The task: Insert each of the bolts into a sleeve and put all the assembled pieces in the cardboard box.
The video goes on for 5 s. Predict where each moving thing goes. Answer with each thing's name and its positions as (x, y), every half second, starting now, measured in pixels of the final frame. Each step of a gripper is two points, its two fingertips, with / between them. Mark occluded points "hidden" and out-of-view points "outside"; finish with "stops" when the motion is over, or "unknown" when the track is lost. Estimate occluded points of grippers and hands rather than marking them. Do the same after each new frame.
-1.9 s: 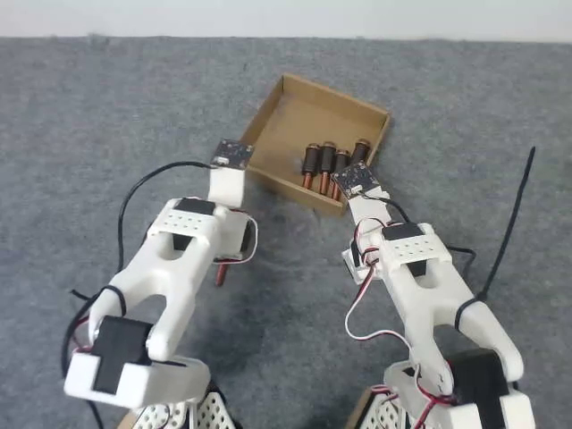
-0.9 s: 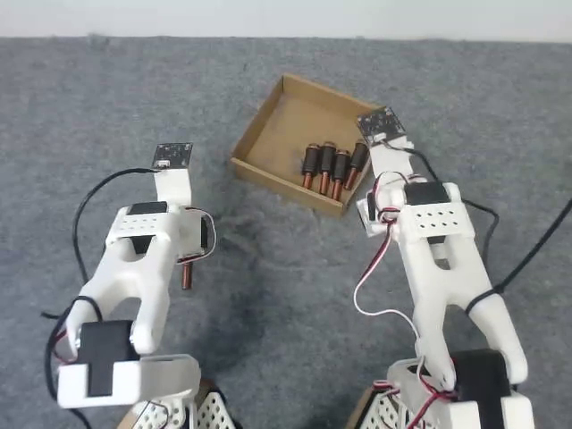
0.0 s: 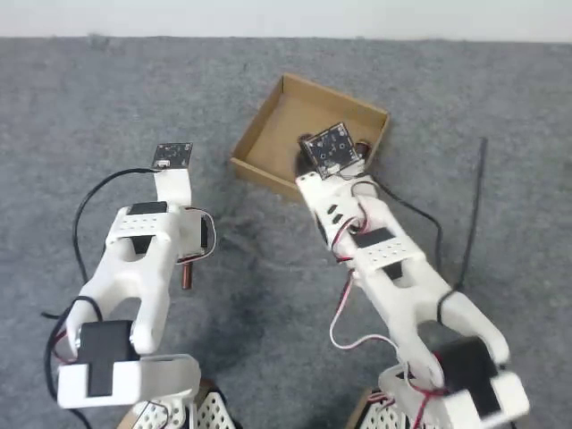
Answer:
copper bolt: (188, 265) (188, 265) (188, 263) (189, 262) (198, 249) (232, 188) (270, 158) (283, 166) (280, 176) (278, 186) (279, 193)
black sleeve: (307, 147) (299, 142) (294, 177) (298, 214) (298, 225) (297, 227) (295, 230) (293, 231) stops
left gripper: (181, 252)/(194, 252) (181, 252)/(194, 252) (181, 250)/(194, 250) (183, 248)/(195, 248) (192, 236)/(205, 237) (225, 180)/(238, 182) (264, 153)/(276, 156) (276, 161)/(289, 164) (274, 171)/(287, 175) (271, 181)/(284, 185) (273, 188)/(286, 191)
right gripper: (299, 155)/(317, 147) (290, 147)/(309, 142) (285, 181)/(305, 175) (290, 218)/(308, 211) (290, 230)/(308, 222) (289, 231)/(308, 223) (287, 233)/(306, 225) (285, 235)/(304, 226) stops

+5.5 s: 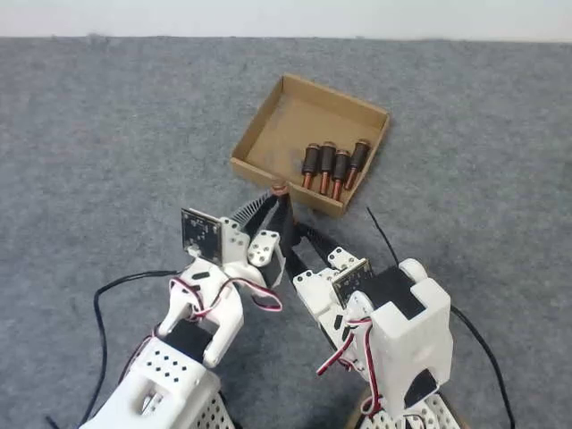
copper bolt: (281, 199) (283, 214) (285, 222) (289, 227) (290, 231) (290, 231) (291, 228) (291, 223) (289, 198) (285, 160) (281, 122)
black sleeve: (291, 234) (291, 234) (290, 235) (290, 235) (290, 236) (290, 235) (291, 232) (291, 225) (289, 198) (284, 158) (280, 119)
left gripper: (274, 194)/(287, 198) (276, 210)/(290, 213) (278, 217)/(292, 221) (278, 221)/(307, 230) (268, 218)/(312, 231) (228, 203)/(257, 209) (183, 206)/(190, 206) (167, 240)/(174, 239) (161, 253)/(167, 252) stops
right gripper: (283, 236)/(302, 227) (283, 236)/(302, 227) (283, 236)/(302, 227) (283, 236)/(302, 227) (283, 236)/(302, 228) (283, 236)/(302, 227) (283, 232)/(302, 224) (283, 223)/(303, 215) (281, 197)/(300, 190) (276, 161)/(295, 154) (272, 125)/(290, 117)

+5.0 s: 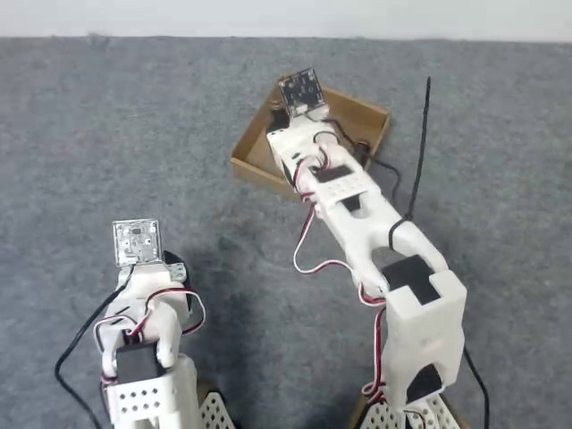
copper bolt: (281, 122) (296, 146) (307, 158) hidden (297, 171) stops
black sleeve: (280, 119) (293, 140) (304, 151) hidden (293, 167) stops
right gripper: (272, 125)/(290, 117) (285, 146)/(303, 138) (296, 156)/(314, 148) (297, 156)/(320, 147) (304, 148)/(327, 139) (322, 142)/(344, 136) (342, 168)/(359, 163) (360, 213)/(371, 210) (372, 246)/(379, 244) (375, 262)/(382, 259) (373, 264)/(380, 261)

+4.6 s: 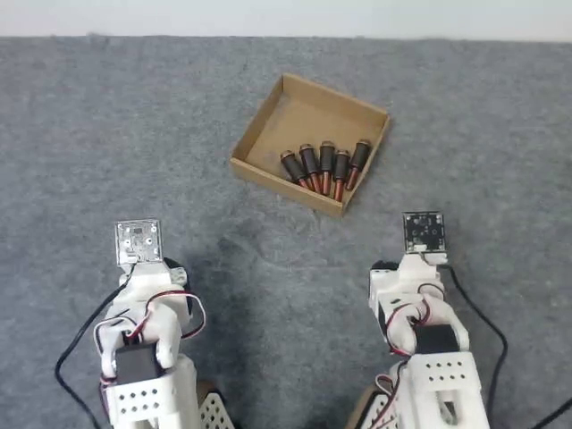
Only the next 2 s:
left gripper: (161, 259)/(167, 258) (161, 260)/(167, 259) (161, 260)/(167, 259) (158, 288)/(164, 287) (155, 296)/(161, 294)
right gripper: (375, 265)/(382, 262) (372, 264)/(379, 261) (374, 263)/(382, 260) (379, 298)/(386, 296) (379, 298)/(386, 296)

